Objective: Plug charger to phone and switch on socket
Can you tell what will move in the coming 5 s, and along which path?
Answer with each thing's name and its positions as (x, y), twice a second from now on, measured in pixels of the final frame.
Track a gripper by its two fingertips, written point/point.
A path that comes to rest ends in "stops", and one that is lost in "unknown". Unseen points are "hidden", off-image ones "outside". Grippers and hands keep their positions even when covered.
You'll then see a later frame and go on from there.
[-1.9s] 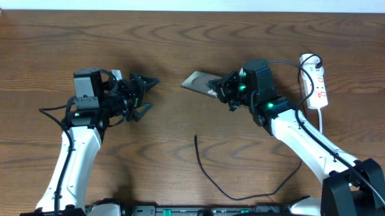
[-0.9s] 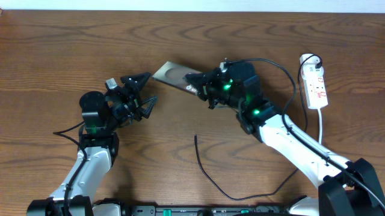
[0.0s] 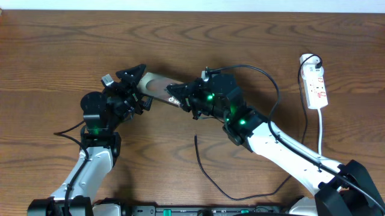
Galaxy smartphone: (162, 89) (162, 90) (162, 90) (162, 91) (162, 91) (161, 92) (161, 91) (160, 92) (157, 94) (145, 99) (133, 105)
robot's left gripper: (152, 85)/(144, 66) (150, 81)/(146, 70) (150, 79)/(147, 73) (149, 79)/(147, 73) (151, 79)/(149, 74) (152, 79)/(151, 75) (152, 79)/(151, 75) (152, 77)/(151, 77) (152, 78)/(152, 77) (137, 75)/(137, 75) (121, 83)/(120, 83)
robot's right gripper: (167, 90)/(167, 90) (166, 91)/(166, 91) (167, 91)/(167, 92) (166, 92)/(166, 92) (166, 92)/(166, 92) (163, 93)/(164, 93) (163, 93)/(163, 93) (163, 92)/(163, 92) (158, 82)/(166, 103) (158, 82)/(169, 102) (165, 80)/(181, 93)

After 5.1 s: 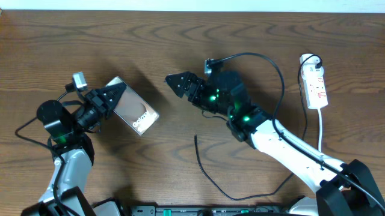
robot's right gripper: (167, 79)/(184, 90) (180, 81)/(202, 85) (188, 103)/(213, 104) (189, 128)/(211, 128) (178, 134)/(205, 134) (179, 136)/(202, 134) (186, 135)/(208, 137) (187, 140)/(207, 142) (192, 141)/(205, 142) (196, 141)/(202, 141) (198, 142)/(200, 142)

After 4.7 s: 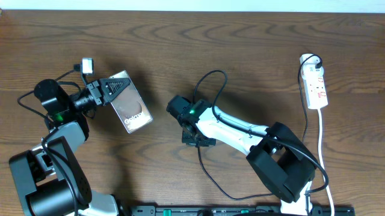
black charger cable: (277, 190) (277, 192) (278, 194) (278, 196) (278, 197) (278, 195) (277, 179) (274, 172) (270, 169) (266, 171) (262, 171)
robot's right gripper: (197, 141)/(202, 142) (198, 142)/(200, 142) (200, 143)/(200, 143) (202, 153)/(202, 153) (199, 154)/(199, 154) (196, 151)/(196, 151) (196, 122)/(196, 122) (176, 116)/(176, 116) (171, 126)/(171, 126) (162, 137)/(162, 137) (158, 138)/(158, 138)

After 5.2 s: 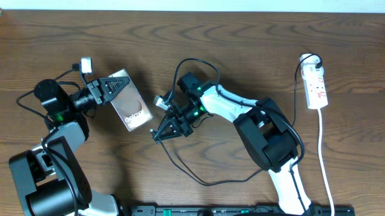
black charger cable: (261, 170) (258, 169) (257, 169) (258, 169) (256, 167) (256, 167) (256, 167) (256, 167) (256, 167) (253, 165) (253, 165)
robot's left gripper: (127, 79)/(127, 79) (131, 78)/(132, 78) (133, 77)/(133, 77) (129, 77)/(129, 77) (129, 77)/(129, 76) (128, 76)/(128, 76) (130, 76)/(130, 76) (129, 77)/(129, 77) (121, 77)/(121, 76) stops
robot's right gripper: (155, 139)/(155, 139) (152, 136)/(152, 136) (151, 136)/(151, 136) (152, 133)/(152, 133) (150, 131)/(150, 131) (150, 131)/(150, 131) (149, 131)/(149, 131) (149, 130)/(149, 130) (149, 131)/(149, 131) (146, 129)/(146, 129) (145, 130)/(145, 130)

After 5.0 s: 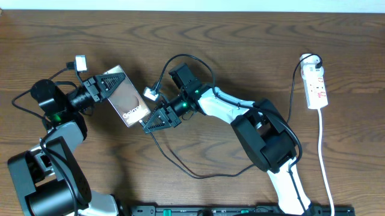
Galaxy smartphone: (126, 96) (126, 95) (123, 95) (123, 94) (122, 91) (117, 91) (109, 93) (105, 95) (103, 96) stops
black charger cable: (253, 165) (253, 165) (251, 164) (251, 164) (250, 163) (249, 161) (250, 160) (263, 164) (276, 170) (281, 175) (283, 178)
robot's left gripper: (123, 75)/(123, 75) (122, 75)/(123, 75) (121, 74)/(121, 74) (121, 74)/(121, 74) (117, 70)/(118, 70) (120, 66)/(120, 66) (110, 70)/(110, 70) (96, 74)/(96, 74) (97, 76)/(97, 75) stops
robot's right gripper: (145, 130)/(145, 130) (144, 129)/(144, 129) (141, 128)/(141, 128) (142, 127)/(142, 127) (140, 123)/(140, 123) (138, 120)/(138, 120) (137, 117)/(137, 117) (150, 112)/(150, 112) (194, 104)/(194, 104) (216, 112)/(216, 112) (209, 112)/(225, 114)

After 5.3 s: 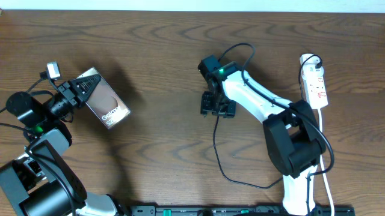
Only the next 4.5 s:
robot's right gripper: (206, 114)/(222, 117) (207, 116)/(221, 119) (214, 118)/(223, 119) (214, 117)/(218, 118) (214, 115)/(216, 115) (216, 117)/(216, 117) (208, 133)/(211, 133) (208, 135)/(211, 135) (207, 134)/(211, 135) (205, 132)/(210, 132)

